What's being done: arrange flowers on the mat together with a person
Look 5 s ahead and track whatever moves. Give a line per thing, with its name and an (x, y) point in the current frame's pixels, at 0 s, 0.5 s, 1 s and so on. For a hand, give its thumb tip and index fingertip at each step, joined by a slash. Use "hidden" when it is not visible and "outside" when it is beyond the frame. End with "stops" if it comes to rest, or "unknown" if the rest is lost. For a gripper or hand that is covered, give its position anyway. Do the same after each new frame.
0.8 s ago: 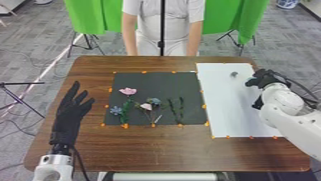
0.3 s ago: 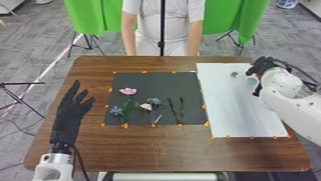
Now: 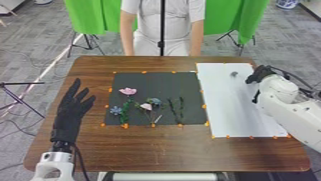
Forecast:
light blue flower: (252, 81) hidden hidden (211, 65) (191, 78) (176, 91) (175, 98) (174, 100) stops
left robot hand: (94, 97)/(78, 79) (95, 96)/(79, 78) (95, 96)/(78, 78) (93, 97)/(76, 80) (92, 98)/(75, 80) (93, 98)/(76, 81) (93, 99)/(78, 81) (93, 100)/(77, 82) (92, 100)/(76, 82) (92, 102)/(76, 83) (94, 105)/(78, 87)
right robot hand: (254, 84)/(247, 81) (250, 87)/(245, 87) (252, 85)/(248, 84) (224, 72)/(217, 68) (194, 80)/(187, 76) (180, 93)/(174, 90) (178, 100)/(171, 96) (184, 96)/(177, 87) (195, 85)/(190, 67) (202, 86)/(202, 62) (206, 105)/(215, 79)

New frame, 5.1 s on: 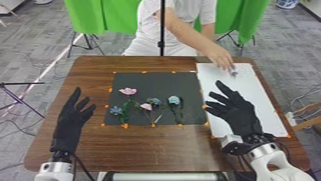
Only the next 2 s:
small dark blue flower: (234, 73) (198, 98) (190, 107) stops
human hand on the left: (234, 68)/(231, 72) (205, 98)/(201, 102) (208, 86)/(203, 92) (163, 66)/(158, 71) (136, 55)/(130, 59)

